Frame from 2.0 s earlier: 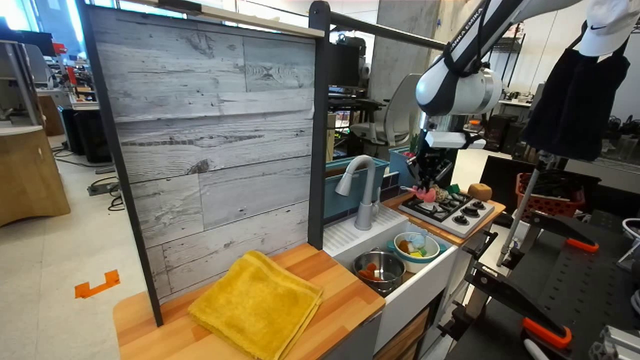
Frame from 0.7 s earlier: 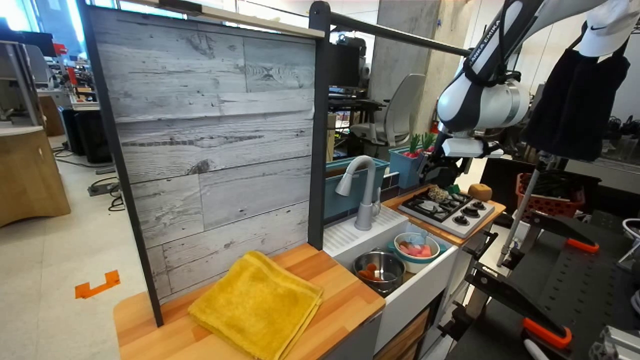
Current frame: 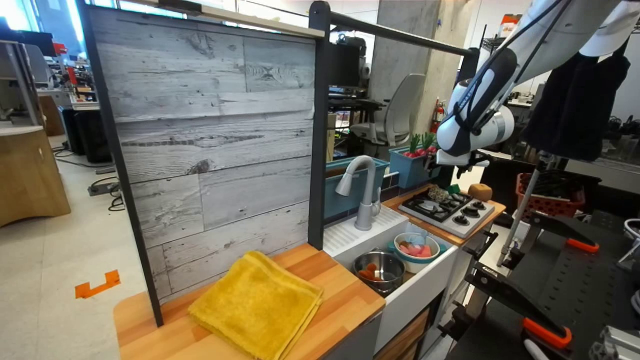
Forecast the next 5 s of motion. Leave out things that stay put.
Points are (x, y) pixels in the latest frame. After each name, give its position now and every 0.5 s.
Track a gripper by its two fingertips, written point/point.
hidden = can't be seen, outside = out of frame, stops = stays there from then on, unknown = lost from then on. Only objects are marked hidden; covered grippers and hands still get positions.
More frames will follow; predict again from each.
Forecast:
gripper: (457, 177)/(431, 176) (460, 176)/(436, 178) (470, 171)/(448, 175) (465, 178)/(441, 181) (462, 183)/(438, 186) (472, 184)/(451, 187) (464, 188)/(447, 190) (459, 185)/(453, 187) (462, 175)/(456, 176) (473, 180)/(455, 183) (472, 181)/(448, 184)

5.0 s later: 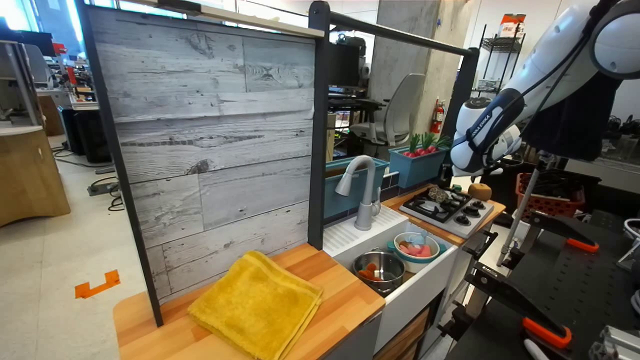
gripper: (472, 181)/(448, 184) (466, 184)/(442, 188) (458, 175)/(435, 177) (445, 193)/(421, 195) (453, 190)/(430, 195) (448, 190)/(429, 194) (439, 196)/(424, 199) (432, 191)/(428, 192) (446, 190)/(436, 193) (461, 188)/(439, 194) (450, 191)/(426, 196)

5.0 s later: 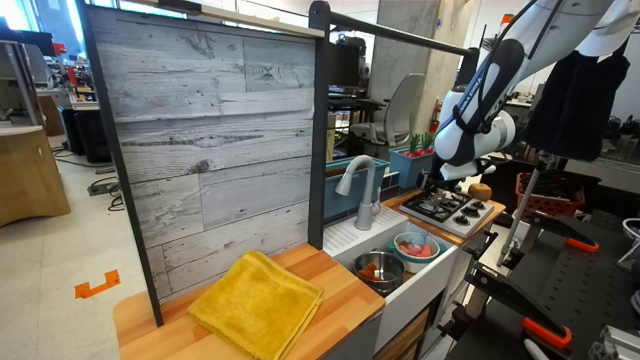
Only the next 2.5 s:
spotted plush animal: (434, 200) (433, 199) (435, 196) (426, 186) (401, 209) (386, 228)
gripper: (450, 191)/(426, 196) (442, 196)/(428, 199) (445, 196)/(438, 197) (429, 181)/(424, 183) (402, 205)/(397, 207) (387, 216)/(380, 222)

